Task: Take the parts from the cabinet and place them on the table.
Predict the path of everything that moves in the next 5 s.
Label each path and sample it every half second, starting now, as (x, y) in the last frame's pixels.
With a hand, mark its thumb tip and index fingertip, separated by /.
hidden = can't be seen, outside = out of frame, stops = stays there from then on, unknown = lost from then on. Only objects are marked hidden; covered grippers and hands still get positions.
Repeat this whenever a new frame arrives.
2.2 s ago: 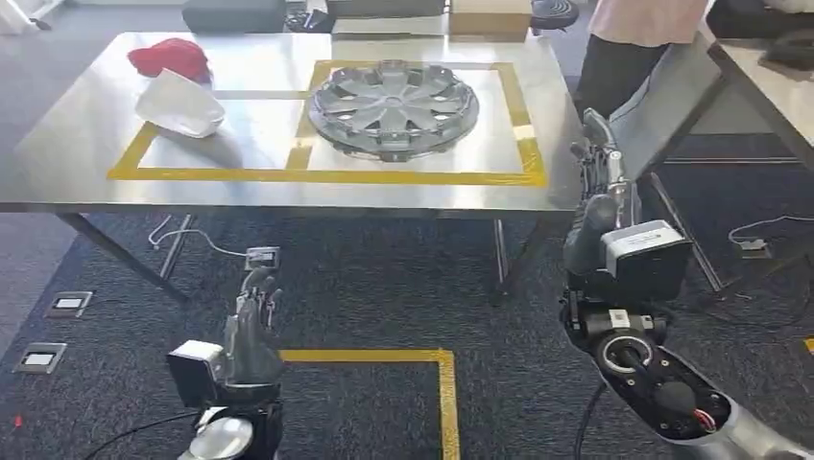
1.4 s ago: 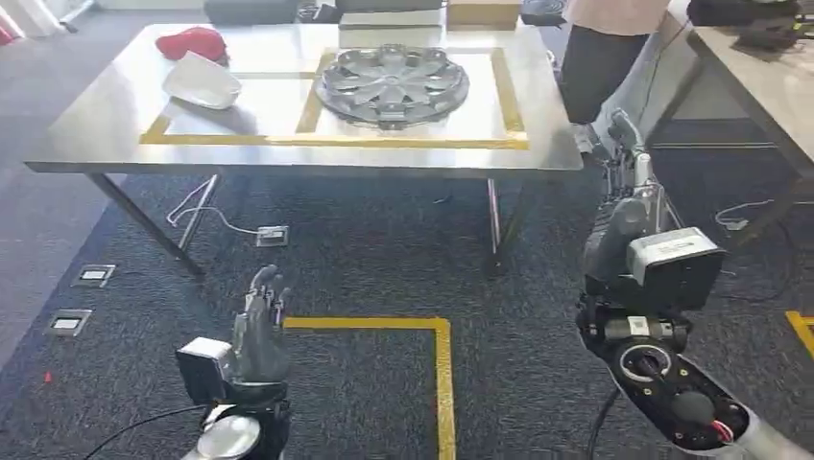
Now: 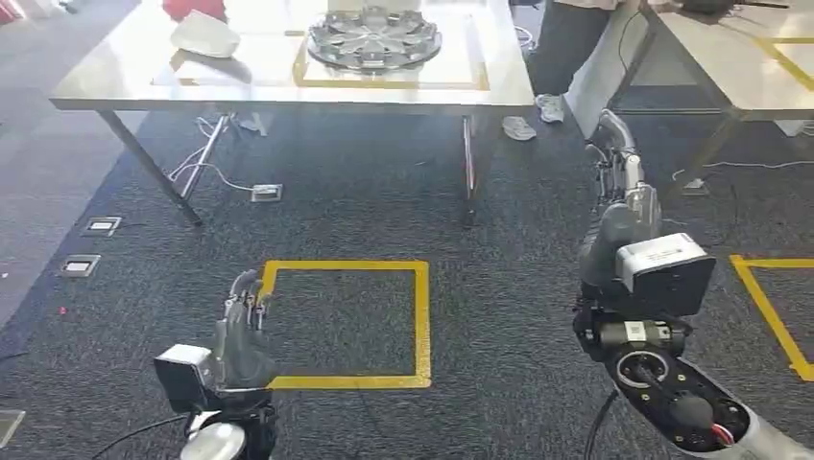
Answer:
right robot hand: (618, 208)/(603, 112) (616, 208)/(601, 111) (616, 208)/(599, 111) (640, 217)/(626, 123) (630, 217)/(616, 123) (627, 217)/(612, 122) (633, 220)/(618, 125) (638, 223)/(624, 127) (625, 220)/(612, 124) (616, 217)/(603, 122) (610, 216)/(597, 121)
human hand on the left: outside outside (548, 46)/(543, 56) (579, 93)/(572, 102) outside outside outside outside (561, 97)/(555, 105) outside outside
human hand on the right: outside outside (568, 38)/(568, 47) (633, 136)/(650, 137) (669, 159)/(684, 165) (663, 163)/(677, 169) (665, 164)/(677, 170) (658, 154)/(671, 160) (623, 137)/(639, 142) outside outside

